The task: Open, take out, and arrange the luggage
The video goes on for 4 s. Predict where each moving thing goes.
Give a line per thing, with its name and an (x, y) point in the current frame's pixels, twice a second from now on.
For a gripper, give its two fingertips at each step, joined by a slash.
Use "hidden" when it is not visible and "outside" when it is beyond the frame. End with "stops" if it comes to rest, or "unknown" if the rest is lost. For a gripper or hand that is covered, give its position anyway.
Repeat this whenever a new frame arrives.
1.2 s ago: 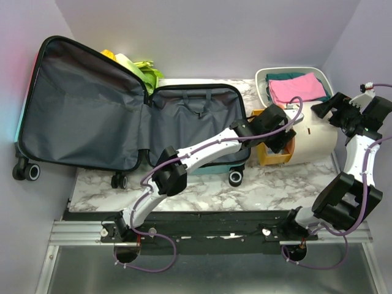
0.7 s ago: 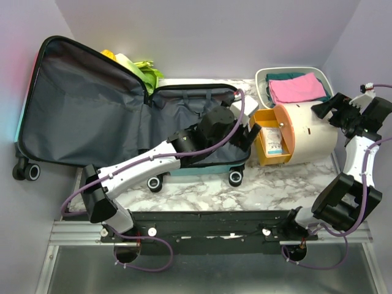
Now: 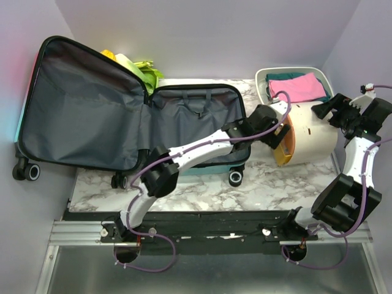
cream cylindrical organizer: (307, 133) (311, 132) (311, 132) (312, 132) (317, 135) (321, 138) (324, 140) stops
yellow organizer drawer: (288, 137) (292, 138) (296, 138) (300, 137) (305, 138) (308, 139) stops
robot's left gripper: (263, 125)/(280, 138) (270, 130)/(285, 143) (262, 129)/(278, 142) (269, 137)/(283, 148) (273, 138)/(288, 148) (278, 134)/(294, 142) (277, 119)/(295, 130) (207, 125)/(229, 133) (162, 160)/(183, 161)
robot's right gripper: (313, 107)/(326, 114) (314, 107)/(328, 113) (314, 107)/(328, 113) (315, 106)/(330, 113) (320, 107)/(337, 114) (336, 112)/(353, 126) (349, 106)/(369, 121) (284, 113)/(304, 112) (245, 148)/(262, 146)

